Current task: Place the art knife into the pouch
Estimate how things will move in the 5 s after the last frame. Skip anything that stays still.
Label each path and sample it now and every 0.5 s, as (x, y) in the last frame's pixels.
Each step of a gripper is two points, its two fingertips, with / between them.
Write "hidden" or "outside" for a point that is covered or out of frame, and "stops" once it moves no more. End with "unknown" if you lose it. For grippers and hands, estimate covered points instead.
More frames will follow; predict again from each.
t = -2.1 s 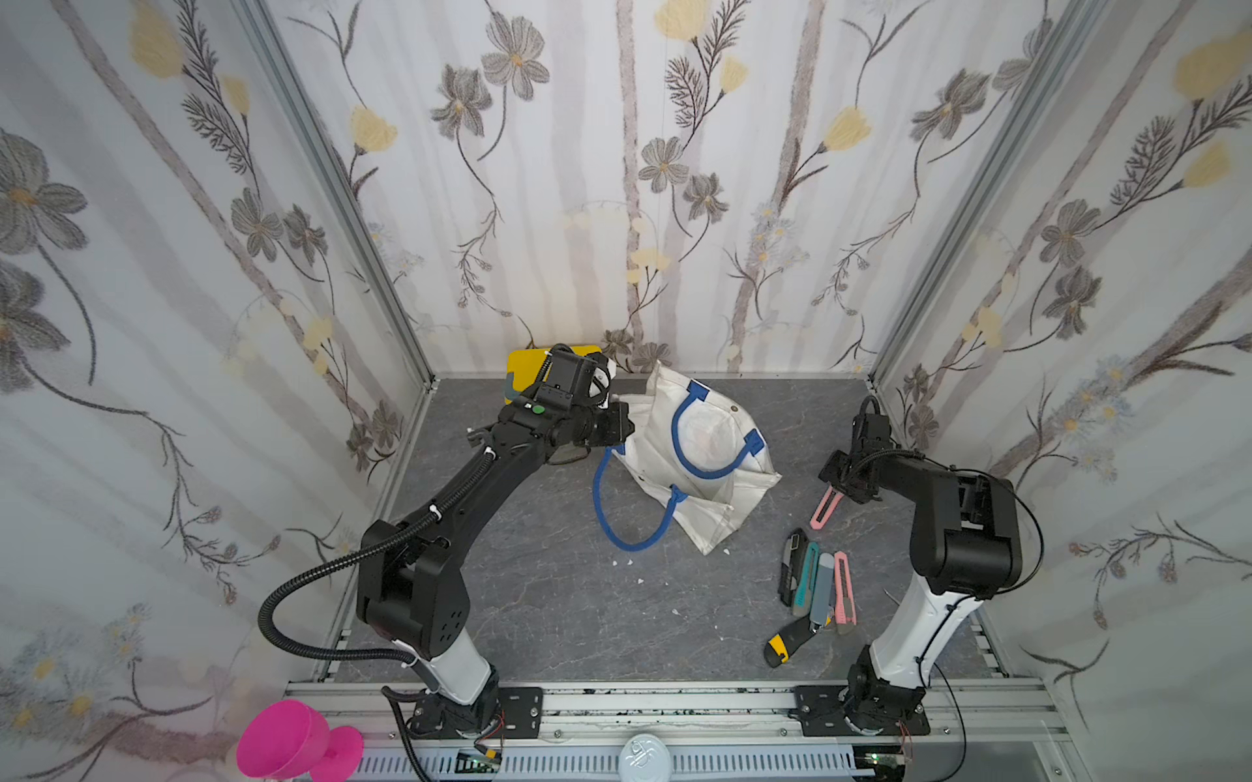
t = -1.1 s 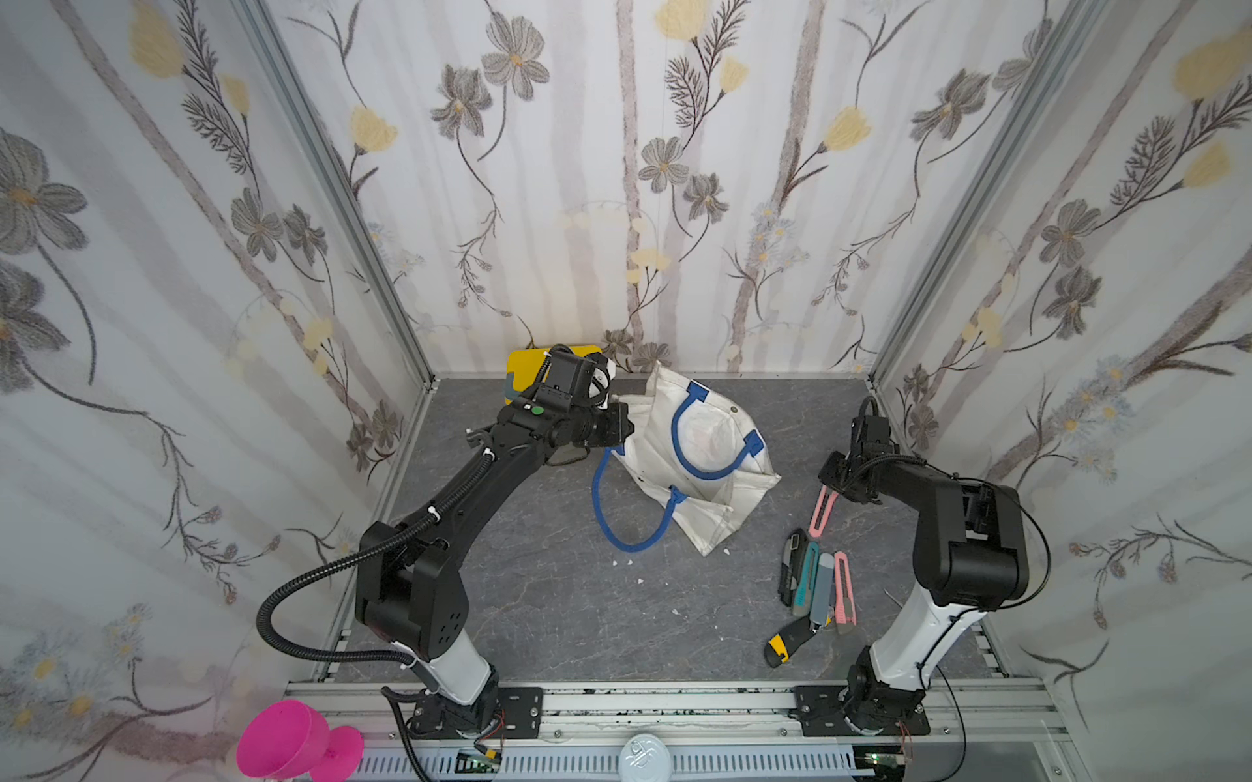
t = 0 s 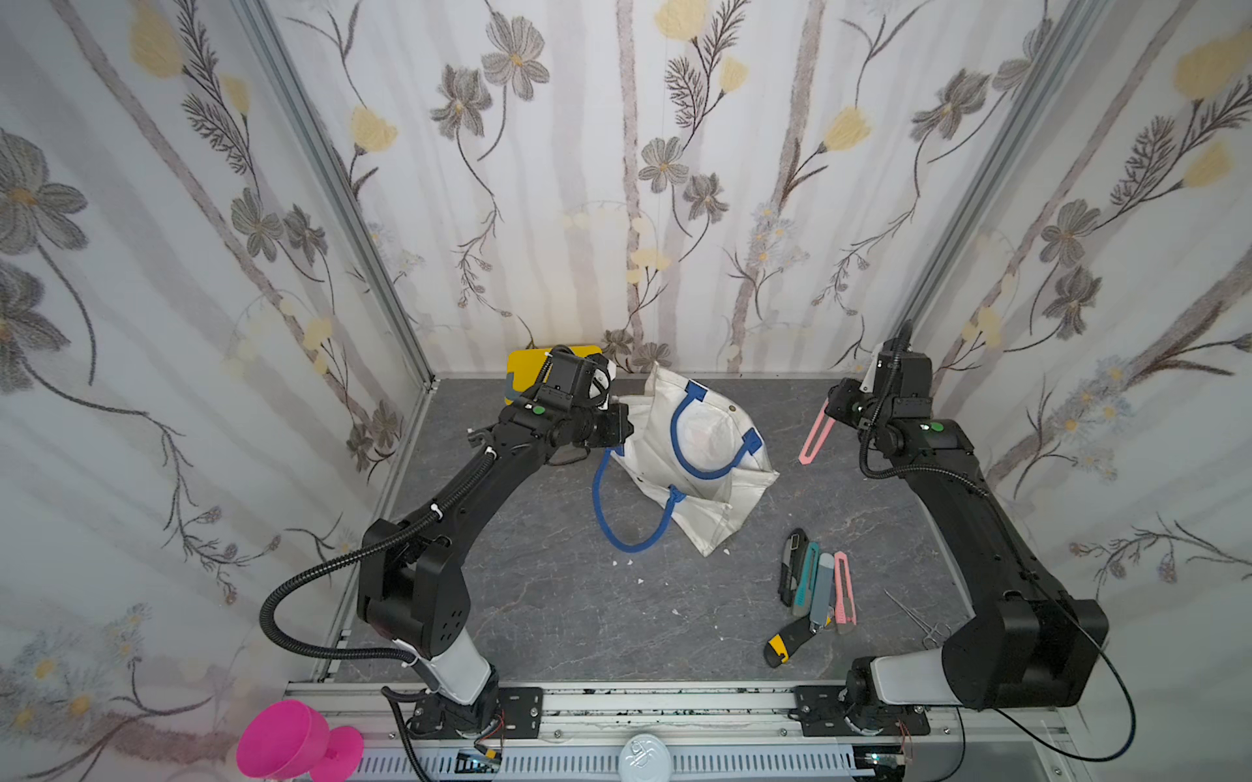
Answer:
pink art knife: (818, 432) (796, 387) (733, 424) (699, 453) (687, 471) (682, 477) stops
robot's right gripper: (833, 390)/(846, 396) (811, 344)/(825, 348) (732, 378)/(746, 379) (697, 419)/(709, 419) (683, 439)/(697, 439) (668, 428)/(709, 429) (770, 442)/(816, 456) (769, 531)/(809, 549) (765, 546)/(792, 560) (771, 538)/(801, 550) (778, 540)/(794, 546)

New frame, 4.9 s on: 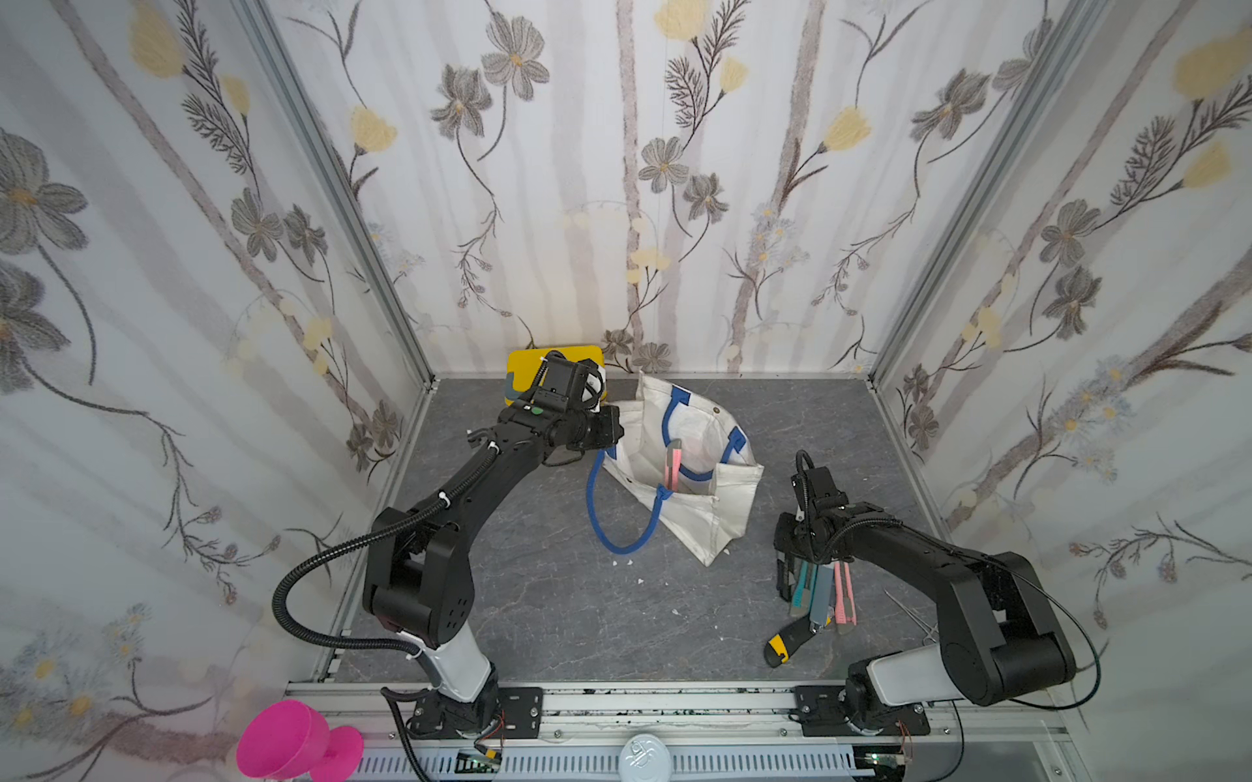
black art knife: (786, 563) (788, 543) (794, 475) (756, 437) (712, 424) (687, 448) hidden hidden hidden hidden hidden
robot's right gripper: (776, 540)/(794, 547) (782, 519)/(793, 523) (802, 438)/(814, 443) (751, 406)/(763, 408) (705, 391)/(716, 392) (670, 423)/(681, 423) (669, 410)/(716, 409) (776, 473)/(824, 489) (788, 553)/(834, 573) (810, 572)/(837, 587) (815, 575)/(836, 587)

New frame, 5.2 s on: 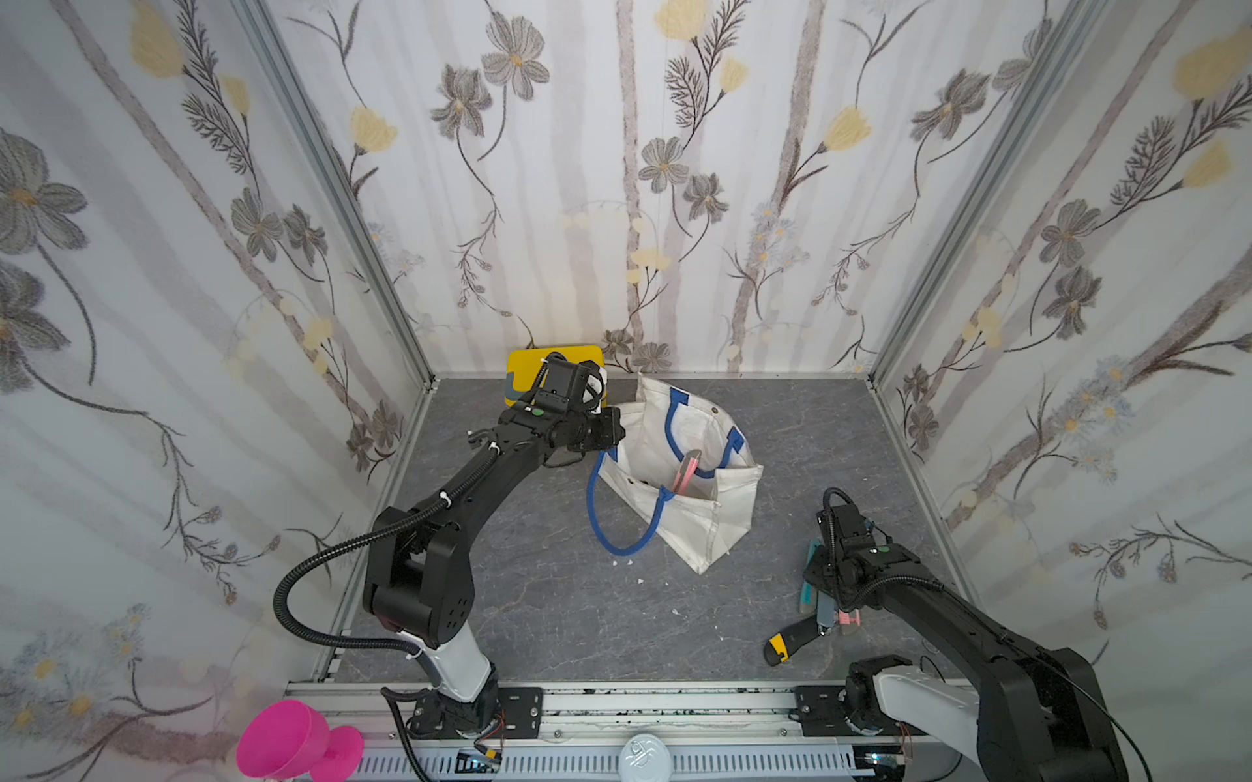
grey art knife: (826, 594) (818, 582) (812, 561) (807, 491) (777, 442) (732, 440) (692, 483) hidden hidden hidden hidden
robot's right gripper: (816, 575)/(834, 585) (815, 568)/(827, 574) (808, 542)/(818, 548) (806, 477)/(817, 481) (782, 420)/(794, 423) (729, 391)/(736, 392) (704, 393)/(726, 396) (809, 483)/(857, 505) (813, 559)/(854, 586) (787, 584)/(827, 607) (774, 601)/(811, 622)

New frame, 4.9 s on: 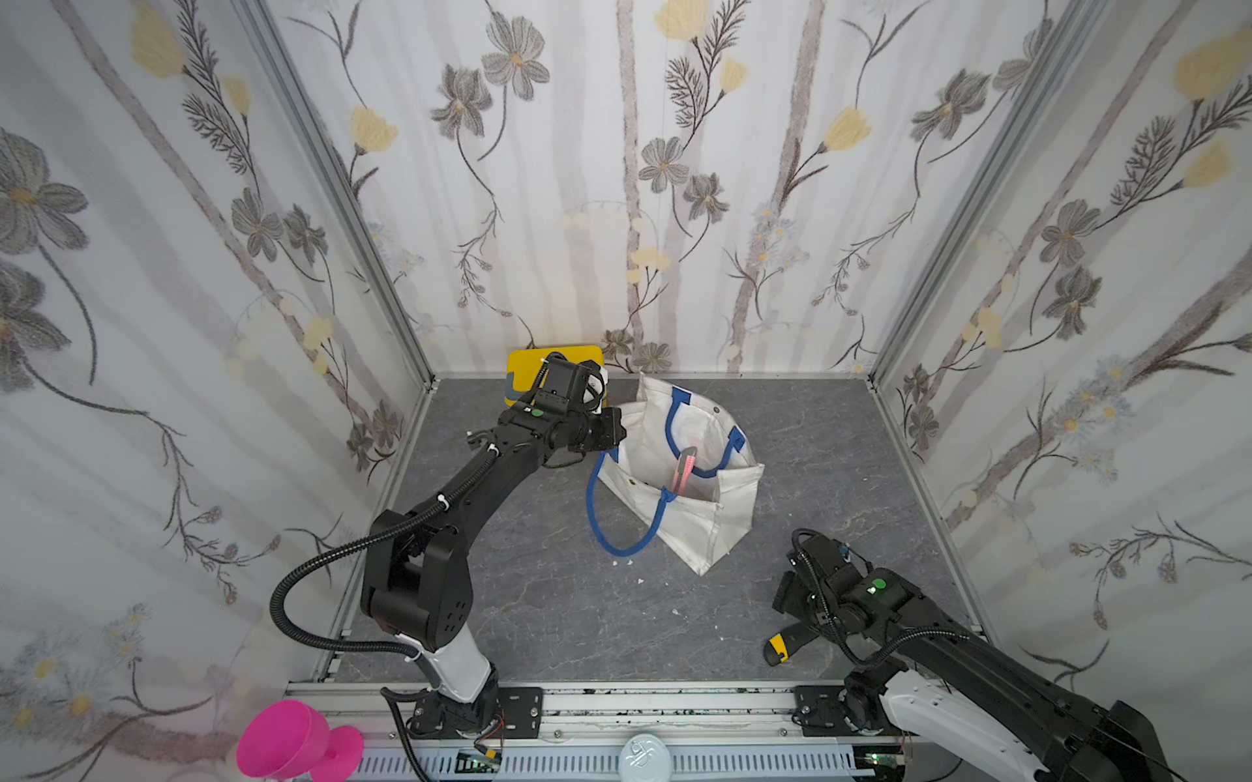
yellow and black utility knife: (800, 637) (800, 640) (800, 641) (799, 640) (796, 637) (793, 634) (786, 628) (775, 620) (765, 612) (773, 581) (797, 523)
robot's right gripper: (777, 599)/(814, 619) (774, 611)/(813, 631) (773, 609)/(814, 629) (770, 627)/(818, 648) (761, 633)/(805, 652) (770, 610)/(809, 630) (770, 623)/(801, 637) (762, 612)/(783, 621) (755, 599)/(769, 606) (764, 569)/(777, 576) (789, 512)/(803, 520)

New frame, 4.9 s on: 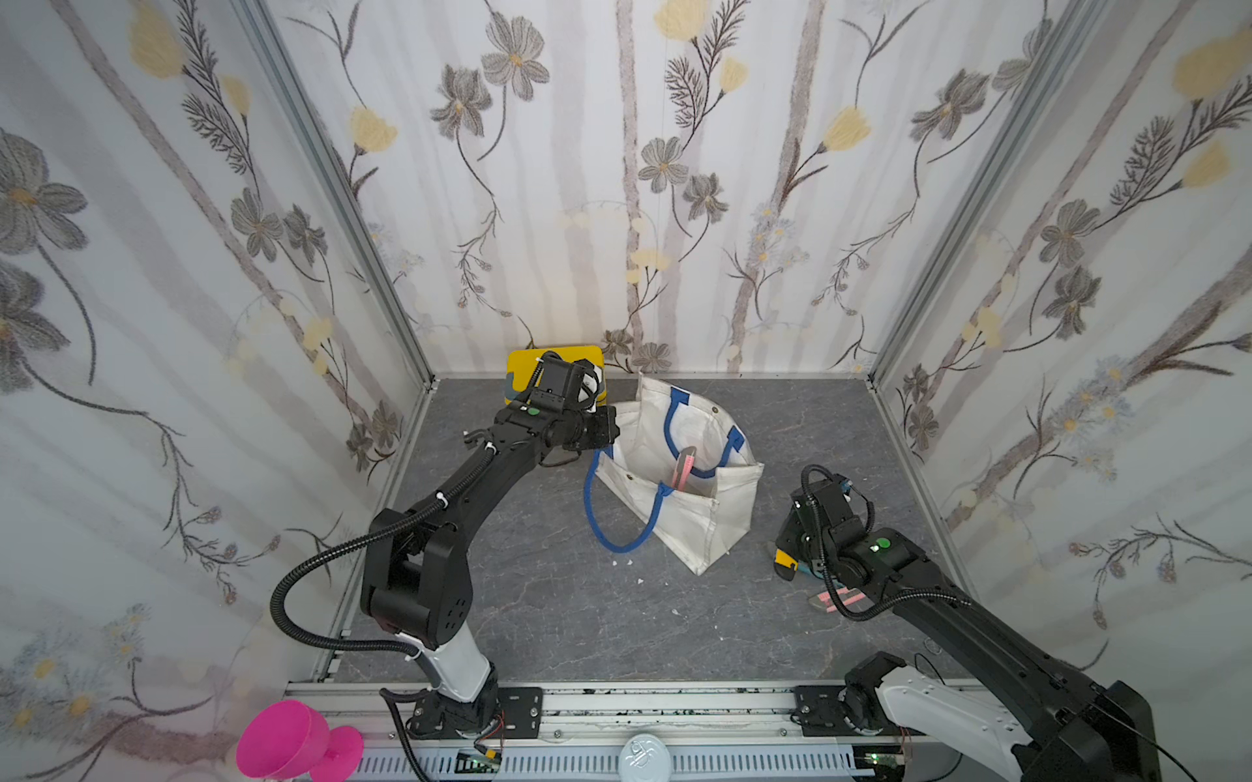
yellow and black utility knife: (794, 540) (806, 456) (787, 409) (710, 403) (673, 430) (659, 489) stops
robot's right gripper: (783, 529)/(798, 536) (799, 446)/(814, 452) (780, 402)/(796, 408) (702, 398)/(716, 400) (663, 424)/(680, 425) (686, 411)/(734, 418) (769, 441)/(818, 458) (776, 518)/(823, 539) (760, 552)/(810, 559) (789, 566)/(839, 588) (808, 572)/(848, 604)

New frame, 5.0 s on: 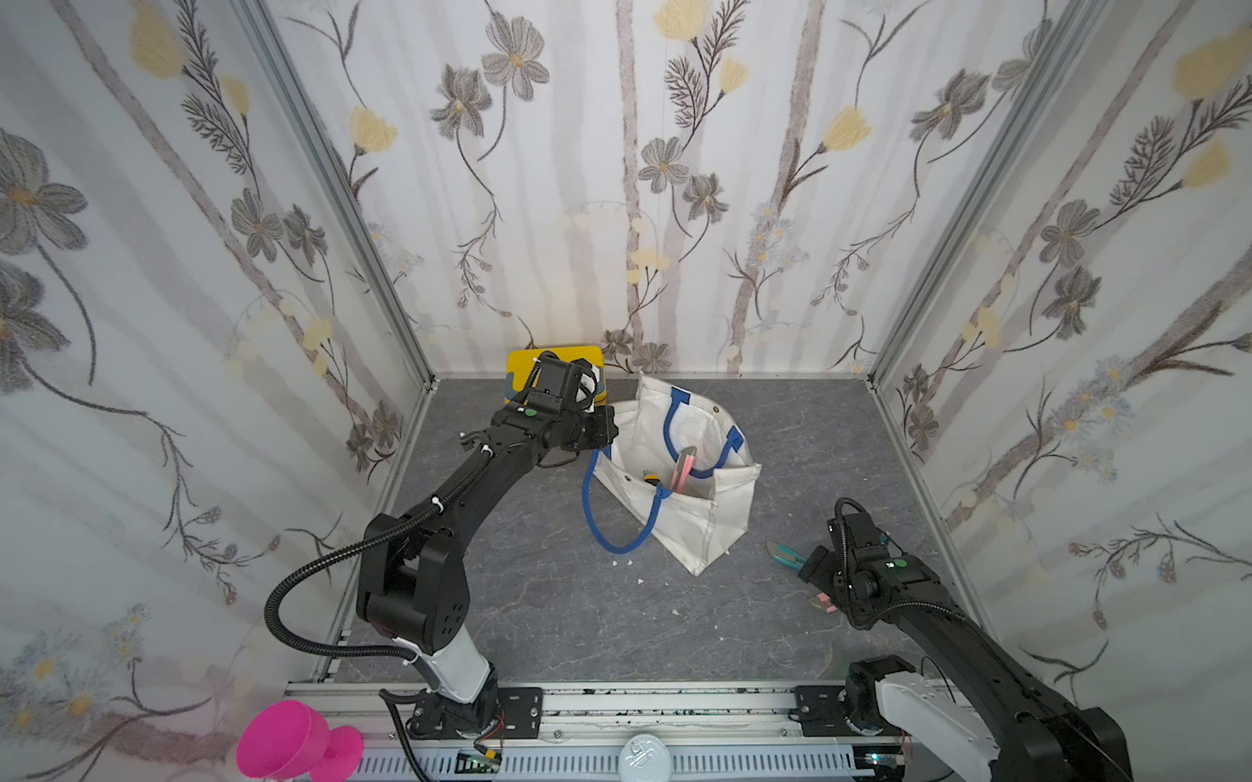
pink art knife: (849, 590) (841, 581) (834, 572) (827, 565) hidden hidden hidden (824, 559) (818, 555) stops
robot's right gripper: (808, 572)/(848, 604) (815, 587)/(838, 605) (818, 583)/(830, 592) (815, 537)/(835, 551) (812, 580)/(833, 595) (813, 574)/(832, 587) (817, 572)/(829, 581) (812, 568)/(824, 576) (813, 566)/(820, 571) (807, 565)/(818, 572) (801, 560)/(818, 572)

